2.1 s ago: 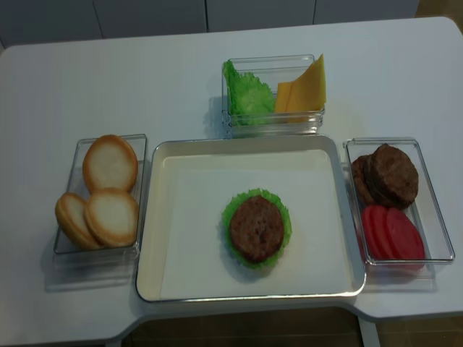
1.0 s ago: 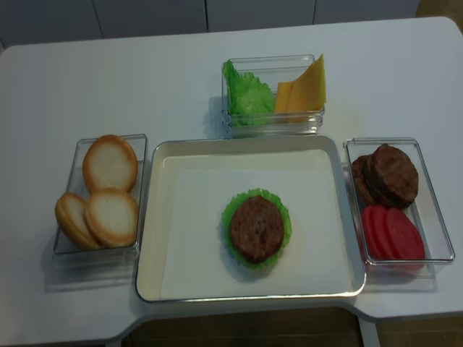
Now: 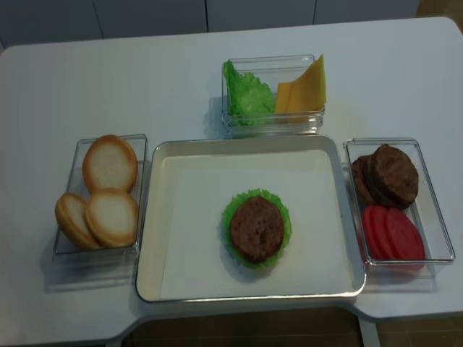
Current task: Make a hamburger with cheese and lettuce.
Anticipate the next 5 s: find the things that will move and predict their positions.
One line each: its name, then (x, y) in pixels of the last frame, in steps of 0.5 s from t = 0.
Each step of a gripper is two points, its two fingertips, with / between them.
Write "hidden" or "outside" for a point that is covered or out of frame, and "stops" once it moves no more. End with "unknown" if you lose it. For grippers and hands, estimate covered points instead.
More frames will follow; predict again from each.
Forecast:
yellow cheese slice: (307, 91) (307, 91) (307, 91) (307, 91) (307, 91) (307, 91) (307, 91) (309, 88) (311, 86) (312, 74) (313, 68)
black robot gripper: outside outside (409, 140)/(443, 147) (365, 107)/(390, 113) (320, 74)/(337, 79) (320, 79)/(332, 82) (320, 85)/(326, 85) (320, 77)/(325, 79) (320, 70)/(324, 72) (315, 58)/(319, 59) (315, 50)/(318, 52)

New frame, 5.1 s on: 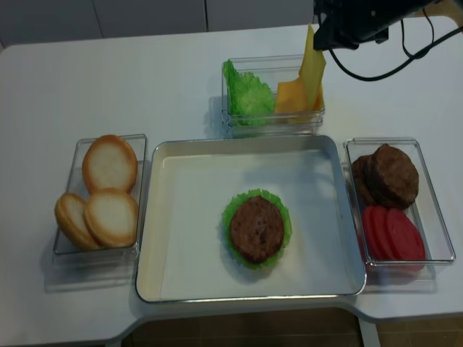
yellow cheese slice: (313, 67) (312, 69) (311, 71) (311, 71) (309, 70) (308, 64) (308, 56) (308, 48) (297, 56) (285, 67) (272, 79)
black robot gripper: (315, 48)/(318, 50) (313, 51)/(316, 52) (310, 53)/(314, 54) (310, 49)/(313, 51) (309, 45)/(313, 47) (309, 40)/(313, 41) (310, 31)/(314, 32) (310, 22)/(315, 23) (299, 28)/(303, 29) (284, 37)/(289, 38) (269, 46)/(274, 47)

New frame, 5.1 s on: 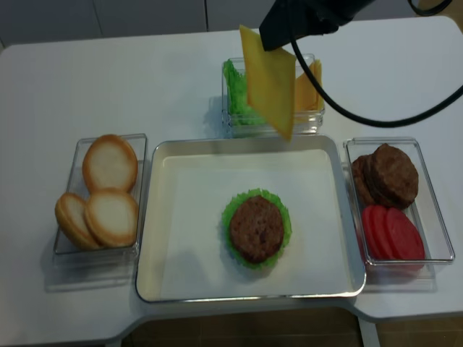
yellow cheese slice: (269, 82) (274, 133) (280, 185) (273, 197) (267, 197) (263, 202) (259, 212) (243, 229) (245, 234) (250, 236) (250, 238)
black robot gripper: (265, 48)/(271, 49) (271, 102)/(275, 103) (276, 157)/(281, 156) (269, 168)/(273, 168) (263, 170)/(268, 170) (259, 177)/(263, 176) (254, 187)/(259, 187) (238, 204)/(243, 204) (239, 212)/(243, 211) (244, 216)/(248, 216) (245, 218)/(249, 217)

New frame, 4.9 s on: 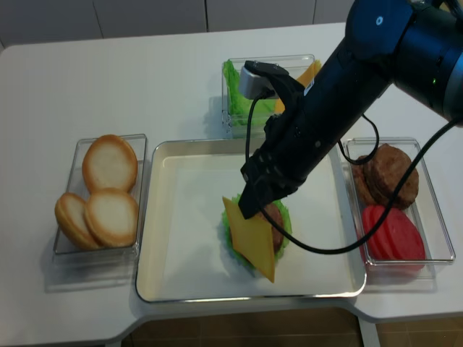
yellow cheese slice: (250, 238) (248, 239) (247, 239) (249, 237) (249, 230) (252, 224) (255, 218) (257, 216) (258, 219) (258, 222) (258, 225)
black robot gripper: (245, 218)/(250, 217) (243, 218)/(247, 218) (242, 219)/(246, 218) (245, 217)/(249, 216) (246, 205)/(251, 205) (254, 197)/(258, 197) (260, 190)/(263, 190) (260, 190)/(264, 190) (264, 195)/(268, 194) (266, 197)/(269, 196) (267, 199)/(270, 198)

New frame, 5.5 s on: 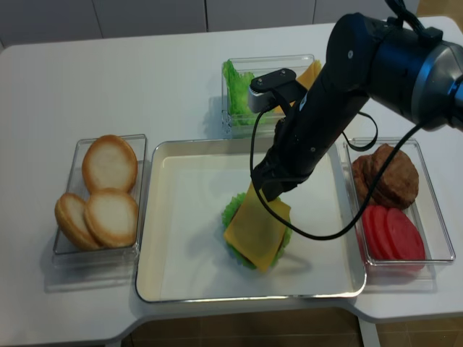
black robot gripper: (268, 201)/(271, 200) (267, 201)/(270, 200) (265, 203)/(269, 202) (261, 202)/(280, 192) (272, 179)/(293, 171) (339, 149)/(370, 144) (427, 144)/(456, 141) (459, 199)/(462, 195) outside outside outside

